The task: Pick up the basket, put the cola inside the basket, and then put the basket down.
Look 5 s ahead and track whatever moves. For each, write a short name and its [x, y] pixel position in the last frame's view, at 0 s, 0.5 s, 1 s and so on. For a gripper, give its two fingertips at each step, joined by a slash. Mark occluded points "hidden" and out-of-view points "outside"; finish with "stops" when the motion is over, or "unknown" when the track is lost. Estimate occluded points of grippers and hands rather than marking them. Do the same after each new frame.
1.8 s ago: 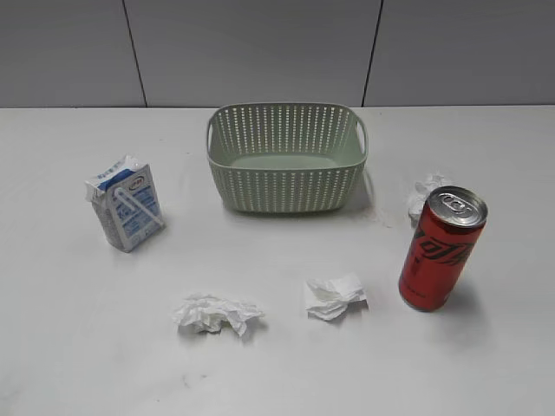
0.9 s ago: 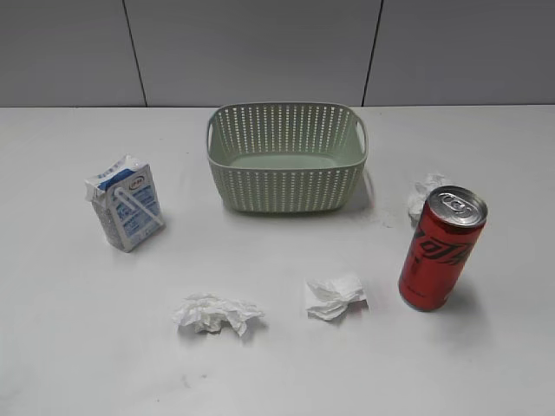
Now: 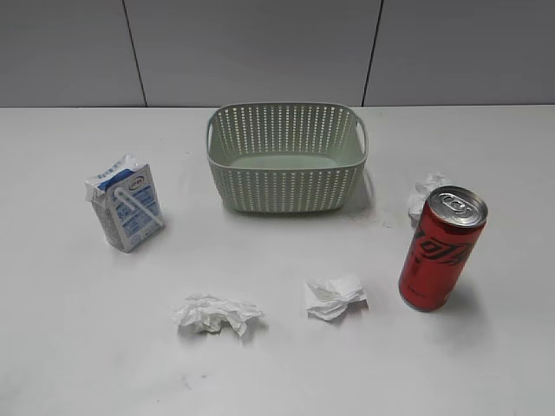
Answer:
green plastic basket: [287, 159] [287, 159] [287, 159] [287, 159] [287, 159] [290, 160] [294, 162] [298, 163] [314, 82] [279, 109] [232, 202]
robot's left gripper: outside outside outside [32, 88]/[86, 88] [181, 103]/[225, 109] [202, 147]/[242, 151] [209, 167]/[233, 169] [229, 174]/[229, 174] [229, 105]/[229, 105] [191, 109]/[192, 109] [110, 232]/[110, 232]

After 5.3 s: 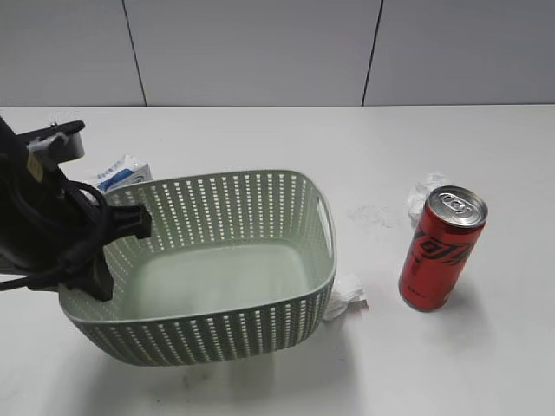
green plastic basket: [204, 269] [209, 281] [207, 293] [207, 293] [207, 293] [207, 293] [207, 293] [208, 292] stops
red cola can: [442, 249] [442, 249] [442, 249] [442, 249] [442, 249] [442, 249] [446, 251] [435, 226] [406, 173] [358, 171] [291, 217]
robot's left gripper: [103, 294]/[104, 294] [115, 299]/[115, 299] [114, 308]/[115, 308] [114, 308]/[114, 308] [114, 308]/[114, 308] [114, 307]/[114, 307] [114, 307]/[114, 307] [114, 307]/[115, 307] [118, 303]/[118, 303] stops
robot's right gripper: outside outside [510, 189]/outside [406, 184]/[459, 175] [399, 223]/[452, 213] [396, 249]/[448, 241] [400, 250]/[446, 244] [406, 216]/[453, 209] [381, 146]/[433, 137] [261, 146]/[315, 141] [182, 218]/[236, 205]

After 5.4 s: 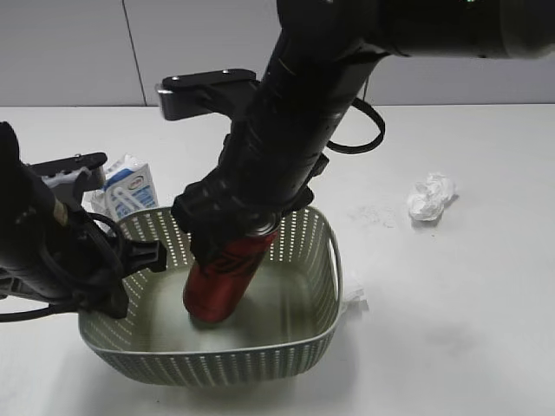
green plastic basket: [212, 295] [210, 299] [212, 301] [212, 301] [211, 304] [209, 307] [209, 308] [209, 306] [229, 244] [268, 135] [286, 111]
red cola can: [233, 257] [236, 257] [219, 295] [218, 295] [217, 297] [215, 300] [214, 301] [215, 299] [224, 257] [256, 171] [275, 137]
robot's left gripper: [120, 310]/[121, 310] [118, 315]/[118, 315] [120, 319]/[120, 319] [120, 319]/[121, 319] [119, 321]/[120, 321] [116, 324]/[117, 324] [115, 325]/[115, 325] [115, 324]/[116, 324] [124, 289]/[125, 289] [168, 145]/[169, 145] [210, 124]/[211, 124]
robot's right gripper: [182, 259]/[231, 241] [174, 238]/[231, 212] [233, 185]/[283, 152] [352, 97]/[403, 76] [489, 104]/[544, 95] outside outside outside outside stops

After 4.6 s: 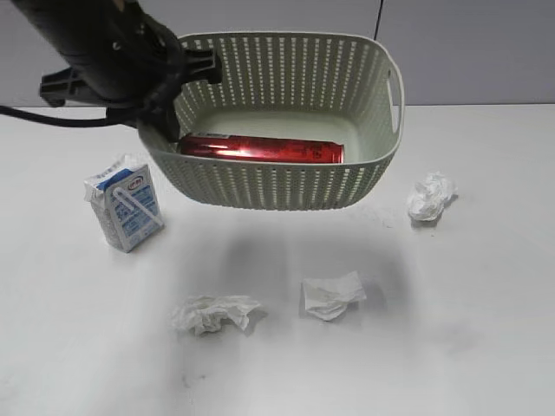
green plastic basket: [273, 121] [287, 110] [285, 156] [286, 164] [287, 173] stops
red cola can: [261, 159] [277, 134] [275, 166] [281, 166] [287, 167] stops
robot's left gripper: [173, 137]/[174, 137] [209, 127]/[209, 127] [211, 167]/[212, 167] [215, 179]/[215, 179] [194, 178]/[239, 173] [198, 114]/[248, 108] [111, 35]/[164, 27] outside/[54, 42] outside outside outside

